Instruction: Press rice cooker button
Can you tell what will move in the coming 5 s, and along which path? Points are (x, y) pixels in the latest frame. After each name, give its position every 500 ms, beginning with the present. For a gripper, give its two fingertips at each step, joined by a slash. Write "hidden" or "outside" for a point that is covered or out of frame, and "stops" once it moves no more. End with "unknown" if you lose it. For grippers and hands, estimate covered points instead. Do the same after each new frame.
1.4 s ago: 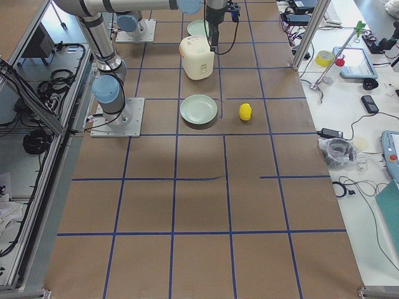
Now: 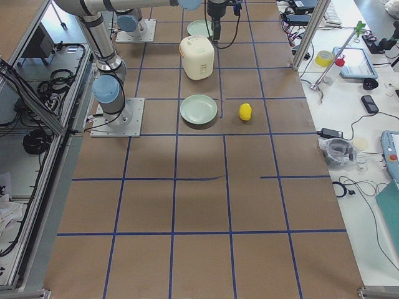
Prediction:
black robot gripper: (215, 43)/(216, 42) (214, 45)/(214, 44) (213, 47)/(213, 46) (210, 42)/(211, 41) (207, 43)/(208, 42) (203, 45)/(205, 44) (202, 47)/(203, 47) (201, 49)/(202, 48) stops

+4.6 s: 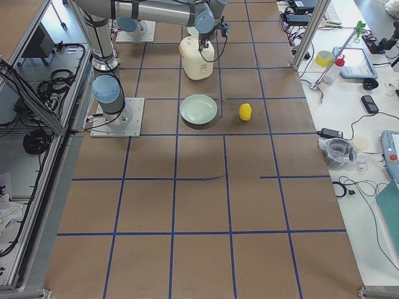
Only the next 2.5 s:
cream rice cooker lid: (196, 45) (196, 44) (195, 38) (192, 28) (191, 23) (191, 23)
black robot gripper: (199, 51)/(201, 50) (201, 50)/(202, 50) (207, 46)/(208, 45) (216, 40)/(217, 39) (221, 43)/(222, 42) (223, 51)/(224, 50)

